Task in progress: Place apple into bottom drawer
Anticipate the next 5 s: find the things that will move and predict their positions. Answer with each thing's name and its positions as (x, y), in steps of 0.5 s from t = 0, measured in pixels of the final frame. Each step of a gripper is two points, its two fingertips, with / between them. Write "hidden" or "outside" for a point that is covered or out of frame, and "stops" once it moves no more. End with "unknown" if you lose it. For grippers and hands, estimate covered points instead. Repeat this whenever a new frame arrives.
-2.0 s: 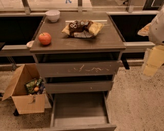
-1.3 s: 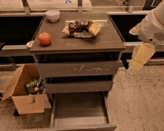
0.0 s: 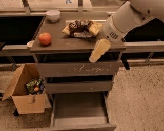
red apple: (45, 39) (45, 39) (45, 39) (45, 39) (45, 39) (45, 39) (45, 39) (45, 38) (45, 38) (39, 37) (37, 36)
robot gripper: (92, 61)/(96, 31) (80, 54)/(87, 27) (72, 49)/(80, 25) (66, 46)/(75, 24) (59, 45)/(67, 23) (54, 45)/(63, 23) (49, 45)/(59, 24) (47, 44)/(56, 26) (46, 42)/(54, 29) (43, 37)/(46, 32) (44, 35)/(45, 33)

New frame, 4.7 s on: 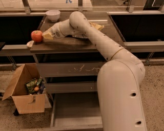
robot gripper: (43, 35)/(43, 34) (45, 35)/(46, 33) (48, 35)/(49, 33) (51, 35)/(52, 33) (48, 39)/(55, 29) (44, 43)/(57, 25) (38, 42)/(53, 26) (34, 42)/(48, 26) (34, 41)/(46, 27) (34, 40)/(42, 29) (34, 39)/(41, 29)

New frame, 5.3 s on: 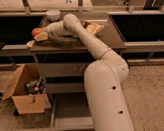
red apple: (38, 34) (46, 32) (52, 31) (55, 32) (56, 34) (62, 43) (70, 61) (71, 61) (78, 70) (85, 81) (87, 85)
robot gripper: (34, 39)/(42, 29) (44, 38)/(48, 26) (50, 39)/(53, 24) (53, 40)/(56, 25) (55, 42)/(56, 26) (61, 52)/(61, 34) (69, 70)/(69, 52) (69, 70)/(70, 53) (76, 78)/(77, 62) (84, 89)/(84, 74) (86, 93)/(86, 78)

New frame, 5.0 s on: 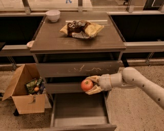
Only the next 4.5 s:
red apple: (87, 85) (88, 89) (88, 95) (89, 100) (88, 103) (87, 107) (83, 113) (82, 114) stops
robot gripper: (86, 93)/(86, 78) (86, 96)/(87, 82) (88, 101)/(88, 89) (88, 106)/(88, 95) (88, 109)/(88, 98) (86, 112)/(86, 101) (83, 118)/(83, 107) (82, 119)/(82, 109) stops

